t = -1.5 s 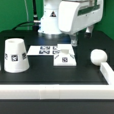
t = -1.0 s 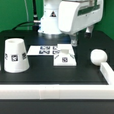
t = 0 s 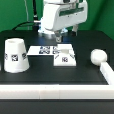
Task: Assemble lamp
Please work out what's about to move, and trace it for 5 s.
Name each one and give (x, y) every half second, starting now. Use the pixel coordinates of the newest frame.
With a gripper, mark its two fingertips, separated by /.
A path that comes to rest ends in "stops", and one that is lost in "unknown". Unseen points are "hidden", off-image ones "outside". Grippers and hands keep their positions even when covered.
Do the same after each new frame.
white square lamp base: (65, 56) (65, 56) (65, 56) (65, 56) (65, 56) (66, 57) (69, 59) (76, 64) (90, 72) (91, 75) (93, 76)
gripper: (61, 41)/(73, 37) (58, 41)/(75, 39) (58, 42)/(77, 40) (56, 46)/(74, 45) (55, 50)/(73, 49) (57, 50)/(71, 49) (57, 50)/(71, 49) (69, 57)/(85, 56) (81, 65)/(98, 63) (85, 71)/(104, 69) (87, 72)/(106, 70)

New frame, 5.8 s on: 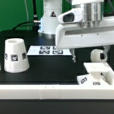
white lamp bulb: (99, 57) (99, 57) (99, 57) (99, 57) (99, 57) (99, 57) (99, 57) (99, 57) (99, 51) (100, 41) (101, 31)
gripper: (79, 62)/(101, 60) (85, 53)/(106, 50) (87, 53)/(108, 50) (93, 51)/(113, 48) (91, 51)/(111, 48) (90, 56)/(109, 53) (90, 58)/(108, 56) (92, 59)/(107, 57) (92, 57)/(107, 55) (91, 33)/(109, 29) (92, 34)/(110, 30)

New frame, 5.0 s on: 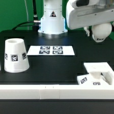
white lamp bulb: (101, 31) (100, 30) (95, 32) (94, 33) (98, 35) (100, 38) (99, 42) (99, 45) (99, 49) (98, 49) (98, 50)
gripper: (92, 34)/(110, 30) (90, 34)/(109, 30) (88, 35)/(108, 31) (84, 34)/(104, 31) (87, 38)/(107, 35) (90, 39)/(110, 36) (90, 44)/(109, 41) (91, 47)/(110, 44) (90, 49)/(109, 47) (90, 50)/(108, 48) (86, 49)/(109, 45)

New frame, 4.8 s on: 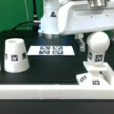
white square lamp base: (94, 77) (94, 77) (94, 77) (94, 77) (94, 77) (95, 77) (96, 77) (96, 77) (96, 77) (96, 78) (96, 78)
gripper: (87, 51)/(110, 47) (86, 42)/(108, 39) (86, 40)/(108, 37) (89, 46)/(111, 41) (87, 49)/(109, 43) (89, 49)/(108, 44) (87, 48)/(109, 45) (85, 46)/(107, 46) (85, 45)/(106, 47) (89, 44)/(106, 48) (93, 44)/(103, 50)

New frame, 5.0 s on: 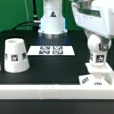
gripper: (93, 44)/(103, 50) (99, 44)/(101, 51) (95, 41)/(107, 48) (90, 43)/(112, 45) (87, 44)/outside (88, 45)/outside (92, 47)/outside (95, 48)/(110, 40) (102, 49)/(104, 42) (107, 52)/(97, 44) (105, 52)/(95, 46)

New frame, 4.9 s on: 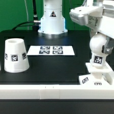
white square lamp base: (96, 78) (96, 78) (93, 78) (93, 78) (95, 77) (96, 77) (96, 77) (96, 77) (96, 78) stops
white lamp bulb: (100, 51) (100, 51) (95, 51) (96, 51) (97, 51) (98, 51) (97, 51) (97, 51) (98, 51) (98, 52) (99, 52)
gripper: (106, 52)/(95, 46) (105, 52)/(95, 46) (94, 52)/(94, 45) (91, 52)/(99, 46) (87, 51)/(103, 47) (87, 49)/(108, 48) (85, 48)/(108, 49) (86, 47)/(108, 49) (93, 47)/(109, 52) (98, 47)/(109, 53) (94, 44)/outside

